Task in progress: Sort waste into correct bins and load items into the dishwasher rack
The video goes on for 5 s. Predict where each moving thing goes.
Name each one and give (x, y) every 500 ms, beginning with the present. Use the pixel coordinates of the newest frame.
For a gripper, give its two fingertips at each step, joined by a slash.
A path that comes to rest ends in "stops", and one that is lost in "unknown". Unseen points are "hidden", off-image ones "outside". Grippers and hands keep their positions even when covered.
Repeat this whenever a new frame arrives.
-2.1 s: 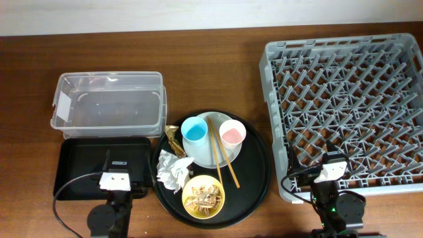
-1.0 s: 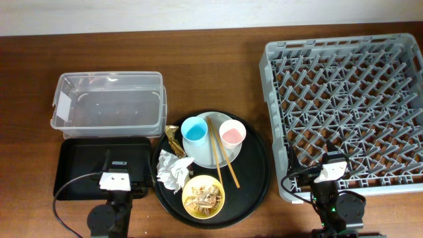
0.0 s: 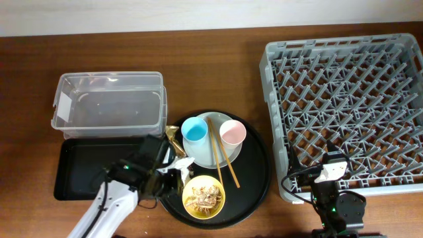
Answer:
crumpled white napkin: (173, 170) (171, 169) (170, 169) (151, 143) (129, 112) (121, 102) (121, 106) stops
gold wrapper: (178, 149) (178, 150) (178, 150) (178, 150) (178, 150) (178, 150) (178, 150) (174, 147) (169, 142) hidden hidden
robot's left gripper: (162, 187)/(180, 185) (164, 181)/(185, 173) (160, 178)/(185, 162) (175, 169)/(175, 169) (116, 95)/(116, 95) (106, 104)/(126, 94) (170, 163)/(188, 160) (179, 161)/(186, 159) (114, 100)/(116, 99) (120, 104)/(130, 97) (204, 187)/(216, 189)

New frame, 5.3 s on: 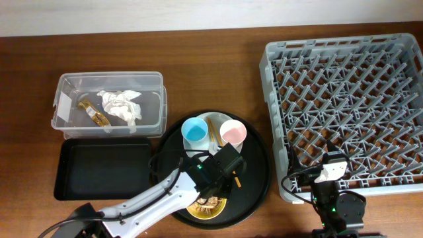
yellow bowl: (205, 197) (205, 197) (200, 195) (190, 186) (188, 185) (187, 183) (178, 172) (116, 163) (100, 155) (97, 145) (103, 144)
food scraps: (206, 199) (206, 199) (201, 197) hidden hidden hidden (172, 170) (113, 168) (97, 169) (98, 172) (99, 173)
robot's left gripper: (213, 184)/(223, 186) (187, 187)/(197, 189) (181, 192)/(181, 192) (169, 171)/(183, 170) (204, 181)/(212, 182) (205, 183)/(206, 183) (194, 171)/(194, 171) (122, 152)/(122, 152) (105, 148)/(105, 148) (82, 142)/(82, 142) (86, 144)/(86, 144)

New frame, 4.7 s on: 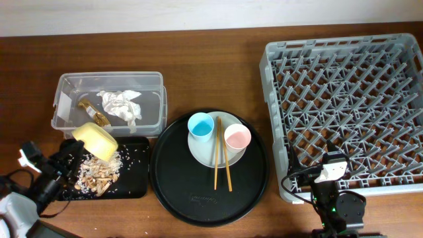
yellow bowl: (96, 141) (107, 147) (146, 161) (184, 176) (195, 181) stops
blue cup: (201, 126) (201, 126) (201, 126) (201, 126) (201, 126) (201, 126) (201, 116) (213, 107) (245, 117) (284, 116) (314, 123)
robot's left gripper: (82, 142)/(82, 142) (91, 145)/(91, 145) (153, 138)/(153, 138) (209, 177)/(209, 177) (180, 138)/(200, 139) (174, 117)/(195, 116) (189, 125)/(192, 125) (179, 94)/(179, 94) (220, 113)/(220, 113) (196, 94)/(206, 99) (159, 94)/(177, 94)
robot's right gripper: (292, 147)/(326, 141) (292, 147)/(326, 141) (292, 147)/(326, 141) (292, 147)/(326, 141) (292, 147)/(326, 141) (292, 147)/(326, 141) (292, 147)/(326, 141) (288, 153)/(320, 129) (251, 161)/(244, 122) (244, 122)/(245, 106) (311, 137)/(330, 142)

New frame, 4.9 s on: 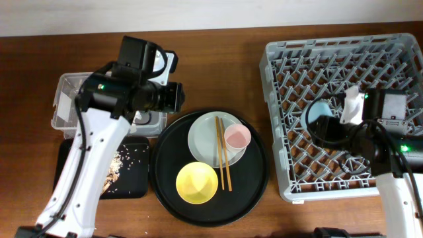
blue cup: (316, 116) (308, 151) (303, 162) (303, 161) (303, 161) (303, 161) (303, 161) (304, 162) stops
pink cup: (237, 138) (237, 138) (238, 137) (243, 131) (263, 103) (298, 90) (299, 99) (300, 103) (300, 105) (307, 117) (310, 124)
robot's left gripper: (165, 96)/(183, 98) (142, 94)/(161, 92) (203, 112)/(216, 113) (228, 115)/(228, 115) (245, 102)/(245, 102) (163, 106)/(194, 96) (159, 106)/(191, 95) stops
robot's right gripper: (311, 127)/(329, 131) (305, 154)/(323, 158) (298, 138)/(323, 143) (295, 117)/(318, 119) (260, 128)/(257, 105) (298, 103)/(317, 102) (290, 107)/(307, 107) (296, 97)/(316, 97) (293, 106)/(311, 105) (294, 136)/(312, 137) (299, 130)/(317, 133)

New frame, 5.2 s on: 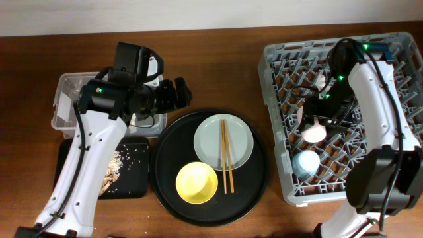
yellow bowl: (197, 182) (197, 182) (197, 182) hidden hidden (258, 61) (294, 59) (307, 71) hidden (306, 73) (306, 73)
pink cup: (311, 127) (303, 129) (293, 124) stops
robot's left gripper: (159, 106)/(190, 95) (159, 106)/(190, 95) (158, 100)/(190, 90) (43, 114)/(67, 84) stops
robot's right gripper: (302, 131)/(320, 135) (293, 138)/(318, 143) (225, 138)/(243, 134) (175, 201)/(185, 188) (187, 197)/(187, 197) (297, 40)/(297, 40) (308, 57)/(308, 58) (328, 62)/(336, 71) (215, 144)/(229, 141) (228, 150)/(237, 149) (225, 149)/(234, 148)

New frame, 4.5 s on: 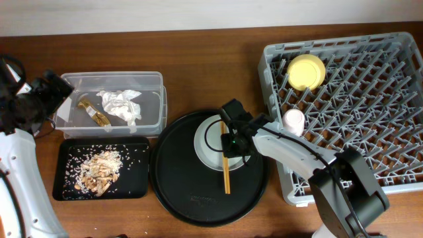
wooden chopstick: (226, 157) (225, 157) (224, 156) (226, 157) (246, 131) (302, 129) (317, 130) (313, 130) (313, 130) (314, 132) (314, 134)
wooden chopstick: (223, 157) (222, 157) (221, 156) (221, 157) (219, 159) (218, 159) (218, 159) (218, 159) (224, 153) (296, 132) (328, 125)
robot's right gripper: (229, 150)/(237, 149) (226, 150)/(234, 149) (223, 150)/(232, 149) (221, 158)/(229, 157) (229, 150)/(230, 150) (335, 117)/(336, 117) (250, 116)/(270, 121) (210, 152)/(218, 151) (214, 155)/(220, 154) (303, 124)/(304, 123) (321, 121)/(322, 121)

